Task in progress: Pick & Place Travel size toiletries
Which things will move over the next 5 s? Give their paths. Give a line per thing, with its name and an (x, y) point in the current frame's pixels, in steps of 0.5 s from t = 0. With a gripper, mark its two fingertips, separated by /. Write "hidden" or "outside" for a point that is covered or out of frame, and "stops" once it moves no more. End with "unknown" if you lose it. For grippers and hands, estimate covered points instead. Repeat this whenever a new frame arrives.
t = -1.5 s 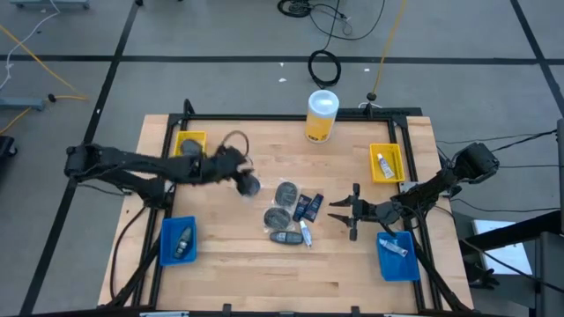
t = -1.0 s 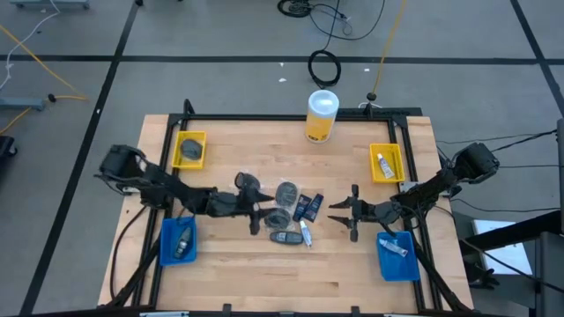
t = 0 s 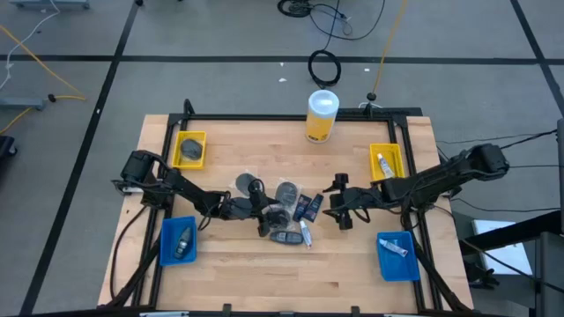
small white tube: (393, 247) (393, 247) (393, 247) (393, 247) (393, 247) (393, 247) (393, 247) (393, 246) (393, 244) (396, 247) (379, 226)
robot's left gripper: (281, 203)/(283, 212) (280, 203)/(283, 212) (280, 203)/(283, 212) (280, 200)/(283, 209) (278, 201)/(281, 210) (278, 201)/(281, 210) (278, 201)/(281, 209) (279, 195)/(282, 203) stops
robot's right gripper: (323, 212)/(322, 192) (327, 214)/(326, 195) (327, 214)/(325, 195) (327, 214)/(325, 195) (328, 214)/(327, 195) (330, 216)/(328, 197) (378, 251)/(377, 233) (394, 251)/(398, 240) (395, 252)/(398, 243) (405, 254)/(405, 253) (386, 248)/(386, 247)

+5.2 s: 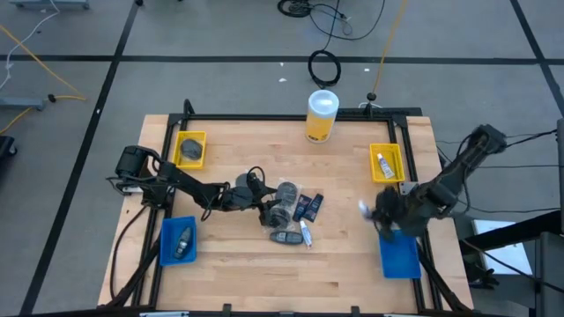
small white tube: (368, 211) hidden hidden hidden hidden (376, 168) stops
robot's left gripper: (279, 191)/(282, 199) (279, 191)/(282, 199) (279, 192)/(282, 200) (279, 192)/(282, 200) (282, 194)/(285, 203) (254, 187)/(259, 196) (232, 174)/(241, 179) (258, 182)/(267, 196) (267, 186)/(274, 200) stops
robot's right gripper: (365, 215)/(365, 214) (373, 160)/(374, 159) (381, 168)/(384, 167) (380, 163)/(386, 160) (339, 162)/(342, 157) (338, 200)/(337, 192) (336, 200)/(334, 192) (334, 199)/(333, 191) (324, 207)/(323, 193) (313, 214)/(310, 195) (317, 211)/(314, 198)

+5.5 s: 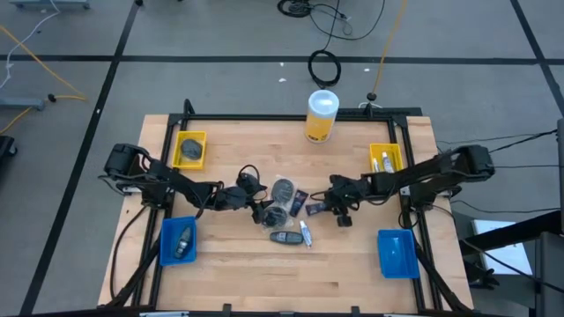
dark navy tube: (320, 208) (352, 232) (367, 237) (382, 242) (395, 246) stops
robot's left gripper: (269, 188)/(275, 200) (269, 188)/(275, 200) (269, 188)/(275, 200) (269, 188)/(275, 200) (269, 188)/(275, 200) (270, 188)/(275, 199) (276, 187)/(281, 199) (286, 149)/(292, 162) (243, 153)/(251, 160) (232, 179)/(239, 186) (246, 182)/(256, 196)
robot's right gripper: (323, 209)/(322, 203) (359, 235)/(359, 228) (404, 246)/(408, 240) (406, 245)/(410, 240) (397, 252)/(404, 242) (345, 236)/(342, 221) (329, 208)/(330, 194) (335, 185)/(339, 173) stops

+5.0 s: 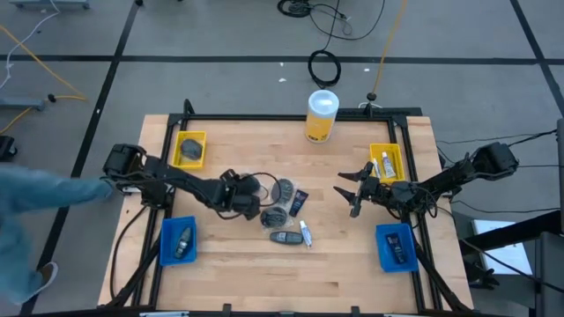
plastic-wrapped dark disc: (248, 185) (248, 181) (245, 173) (245, 172) (244, 171) (244, 171) (244, 171) (244, 171) (247, 166) (250, 161) (251, 157)
robot's left gripper: (246, 182)/(256, 196) (248, 185)/(252, 196) (248, 185)/(248, 186) (243, 175)/(243, 175) (237, 169)/(238, 171) (232, 171)/(235, 187) (240, 175)/(240, 192) (241, 172)/(240, 188) (240, 169)/(239, 179) (243, 167)/(243, 167) (248, 164)/(249, 165)

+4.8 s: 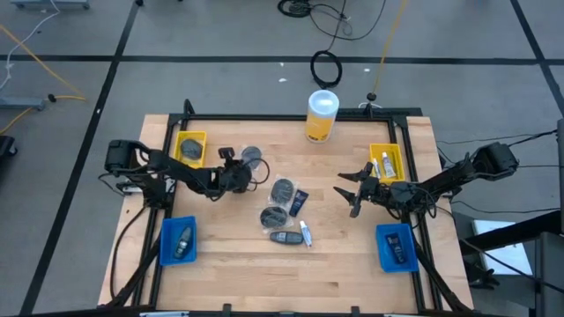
plastic-wrapped dark disc: (251, 158) (251, 157) (251, 157) (251, 157) (244, 154) (215, 147) (199, 146) hidden hidden hidden (190, 151)
robot's left gripper: (243, 161)/(243, 162) (258, 158)/(263, 169) (257, 157)/(263, 173) (255, 164)/(257, 168) (251, 156)/(251, 157) (222, 150)/(222, 150) (207, 145)/(208, 146) (200, 143)/(202, 146) (200, 141)/(206, 152) (198, 138)/(208, 145) (195, 149)/(196, 149)

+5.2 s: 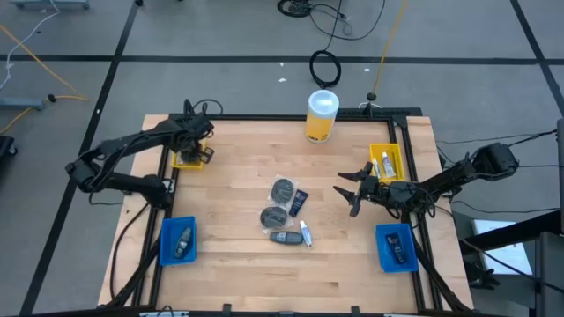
dark navy tube: (298, 203) (298, 203) (298, 203) (298, 203) (298, 203) (299, 205) (304, 213) (305, 212) (310, 209) (333, 220) (387, 234)
robot's left gripper: (191, 150)/(192, 150) (203, 146)/(203, 146) (259, 162)/(259, 162) (279, 197)/(279, 198) (279, 191)/(279, 192) stops
robot's right gripper: (334, 186)/(338, 175) (334, 186)/(338, 175) (332, 192)/(335, 181) (316, 211)/(317, 198) (298, 217)/(295, 200) (302, 214)/(299, 200) (309, 221)/(305, 205) (303, 219)/(301, 204) (304, 212)/(303, 202) (333, 224)/(332, 214) (392, 241)/(395, 233)

